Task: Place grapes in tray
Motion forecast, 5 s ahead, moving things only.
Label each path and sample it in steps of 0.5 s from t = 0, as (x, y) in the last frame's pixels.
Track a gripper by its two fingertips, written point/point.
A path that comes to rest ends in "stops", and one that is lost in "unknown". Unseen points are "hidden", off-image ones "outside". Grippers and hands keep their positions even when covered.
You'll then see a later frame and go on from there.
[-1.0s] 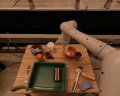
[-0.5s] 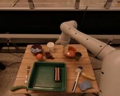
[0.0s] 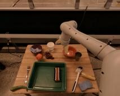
robot's right gripper: (64, 54)/(55, 46) (64, 54)/(55, 46) (64, 54)/(55, 46) (64, 54)/(54, 46) (58, 56)/(49, 50) (55, 57)/(46, 52) (53, 59)/(44, 54) (52, 60)/(43, 56) (50, 60)/(45, 58) (49, 58)/(47, 58) (48, 54)/(46, 54)

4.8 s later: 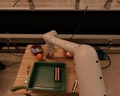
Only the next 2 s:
bunch of dark red grapes: (49, 55) (47, 53) (45, 52) (42, 61) (39, 68)
robot's right gripper: (48, 56)/(47, 55) (47, 52)/(46, 51) (46, 53)/(45, 52) (45, 61)/(41, 59) (46, 70)/(33, 66)

